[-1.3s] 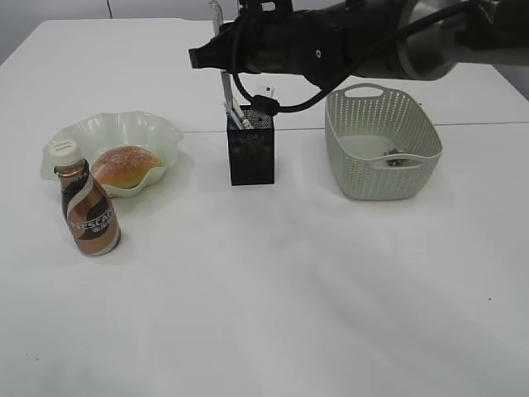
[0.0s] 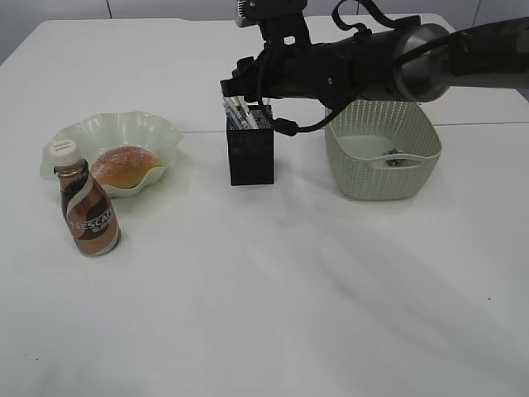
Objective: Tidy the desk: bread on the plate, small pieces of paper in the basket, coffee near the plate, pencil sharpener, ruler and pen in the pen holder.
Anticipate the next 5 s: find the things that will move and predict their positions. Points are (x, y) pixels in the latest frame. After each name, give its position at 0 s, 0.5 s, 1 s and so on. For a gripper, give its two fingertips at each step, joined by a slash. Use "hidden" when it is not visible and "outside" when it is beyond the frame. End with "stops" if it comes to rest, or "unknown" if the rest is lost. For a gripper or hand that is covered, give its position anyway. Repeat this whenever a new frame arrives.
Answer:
robot's right gripper: (242, 80)/(265, 73) (277, 39)/(306, 32) (356, 15)/(392, 4) outside outside stops

